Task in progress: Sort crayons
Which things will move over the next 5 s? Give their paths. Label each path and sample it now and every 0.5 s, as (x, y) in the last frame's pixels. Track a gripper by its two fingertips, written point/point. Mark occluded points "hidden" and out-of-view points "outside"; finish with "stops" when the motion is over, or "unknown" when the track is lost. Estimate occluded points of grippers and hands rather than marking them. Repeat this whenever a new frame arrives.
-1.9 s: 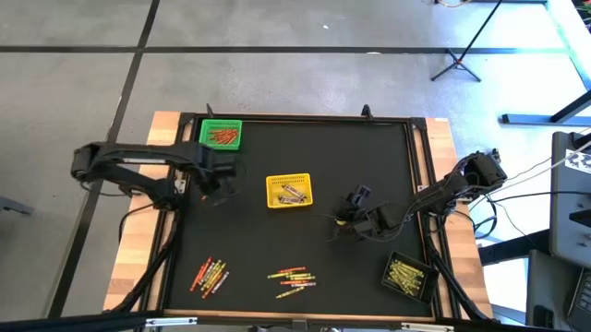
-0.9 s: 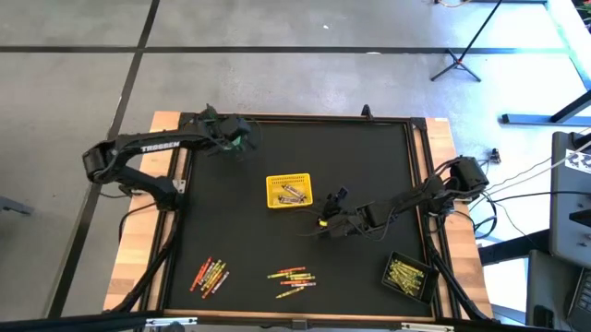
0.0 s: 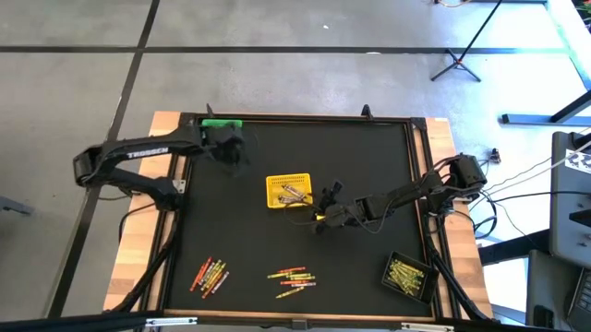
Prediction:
orange crayon: (198, 278) (198, 278) (198, 278) hidden hidden (202, 276) (203, 273) (207, 263) (216, 244) hidden hidden
left gripper: (230, 151)/(235, 159) (227, 195)/(230, 203) (209, 245)/(216, 252) (199, 264)/(208, 270) (196, 273)/(204, 278) (198, 274)/(205, 278) (201, 272)/(206, 275) (206, 263)/(209, 265) (214, 244)/(217, 246) (224, 212)/(227, 215) (235, 172)/(238, 175)
right gripper: (307, 200)/(311, 193) (304, 207)/(307, 200) (307, 223)/(309, 216) (304, 226)/(306, 220) (303, 226)/(305, 221) (302, 225)/(304, 221) (301, 224)/(303, 220) (301, 223)/(303, 219) (302, 222)/(304, 217) (304, 219)/(305, 214) (307, 214)/(307, 208)

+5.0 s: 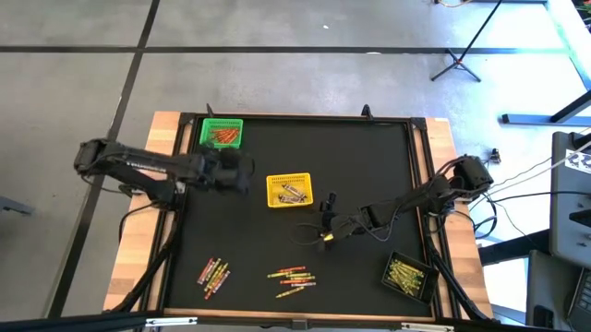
left gripper: (235, 172)/(238, 175) (230, 152)/(232, 154) (224, 134)/(227, 136) (222, 130)/(229, 137) (233, 150)/(239, 158) (235, 195)/(239, 203) (224, 231)/(230, 239) (205, 259)/(213, 264) (201, 267)/(210, 272) (203, 269)/(207, 272) (204, 264)/(208, 266)
right gripper: (307, 214)/(307, 208) (311, 203)/(312, 197) (315, 193)/(317, 187) (313, 194)/(315, 188) (307, 198)/(309, 193) (307, 217)/(308, 212) (304, 238)/(305, 233) (300, 254)/(300, 249) stops

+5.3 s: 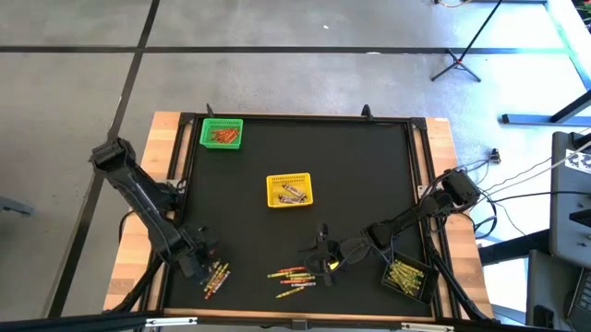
orange crayon: (207, 261) (225, 220) (234, 191) (232, 136) (229, 135) (227, 136) hidden hidden (227, 136) stops
left gripper: (205, 260)/(209, 263) (223, 219)/(226, 222) (234, 174)/(236, 177) (233, 140)/(235, 143) (227, 134)/(231, 137) (227, 132)/(234, 138) (237, 144)/(243, 151) (232, 181)/(238, 188) (223, 224)/(230, 229) (215, 250)/(222, 255) (207, 264)/(215, 269)
right gripper: (298, 254)/(298, 249) (298, 252)/(298, 247) (296, 241)/(297, 237) (295, 222)/(297, 217) (295, 217)/(297, 212) (295, 217)/(297, 212) (295, 217)/(297, 212) (296, 226)/(297, 221) (296, 237)/(297, 232) (297, 244)/(297, 239) (297, 248)/(297, 243)

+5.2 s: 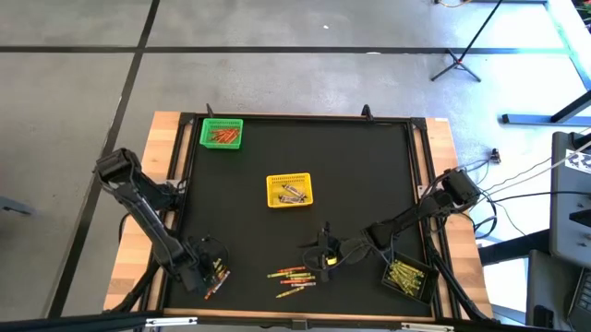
gray crayon: (207, 274) (207, 274) hidden hidden (218, 263) (246, 256) (270, 250) (279, 248) (287, 246) (283, 224) (278, 202)
left gripper: (204, 270)/(211, 275) (205, 271)/(211, 275) (207, 271)/(211, 274) (207, 269)/(211, 272) (216, 262)/(218, 265) (247, 254)/(248, 257) (273, 248)/(273, 251) (280, 246)/(279, 251) (287, 244)/(284, 251) (271, 246)/(270, 254) (255, 248)/(256, 258)
right gripper: (297, 249)/(297, 244) (297, 249)/(297, 244) (297, 249)/(297, 244) (297, 249)/(297, 244) (296, 248)/(296, 244) (291, 245)/(291, 241) (287, 243)/(287, 239) (287, 245)/(287, 241) (286, 246)/(286, 243) (282, 224)/(282, 222) (277, 202)/(278, 200)

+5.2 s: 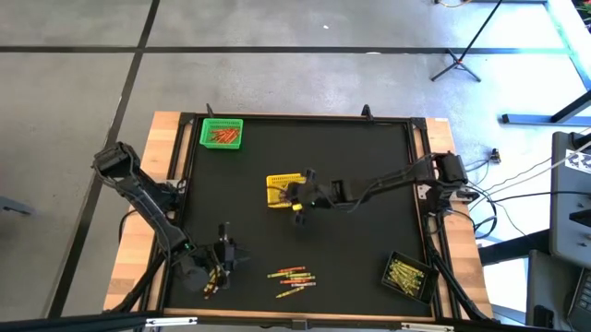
left gripper: (248, 249)/(250, 259) (248, 249)/(250, 259) (248, 249)/(250, 259) (248, 248)/(250, 258) (239, 255)/(241, 263) (220, 267)/(225, 274) (209, 269)/(216, 274) (209, 270)/(215, 275) (208, 269)/(214, 273) (209, 270)/(212, 273) (209, 267)/(211, 269)
right gripper: (275, 194)/(276, 191) (279, 190)/(280, 185) (278, 192)/(281, 184) (284, 227)/(284, 219) (285, 264)/(283, 257) stops

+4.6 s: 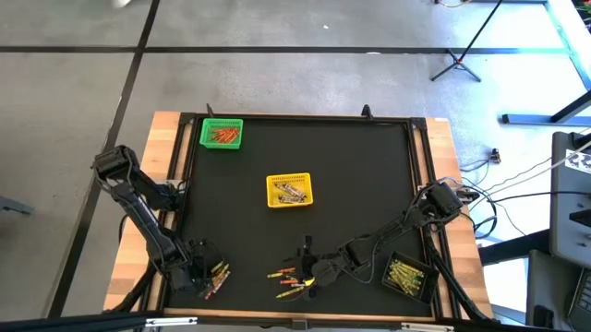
yellow crayon: (213, 269) (214, 266) (230, 267) (237, 264) (242, 263) (247, 260) (251, 260) (271, 261) (303, 264) hidden hidden
left gripper: (209, 270)/(211, 273) (210, 266)/(211, 268) (226, 266)/(227, 270) (236, 263)/(237, 267) (243, 260)/(244, 264) (248, 257)/(249, 261) (251, 256)/(252, 262) (251, 259)/(250, 268) (250, 265)/(247, 274) stops
right gripper: (283, 269)/(281, 262) (282, 267)/(280, 259) (279, 269)/(278, 255) (274, 269)/(272, 252) (265, 264)/(264, 242) (257, 263)/(255, 243) (253, 262)/(252, 253) (270, 262)/(270, 259) (298, 265)/(299, 261) (345, 268)/(348, 264) (392, 271)/(396, 267)

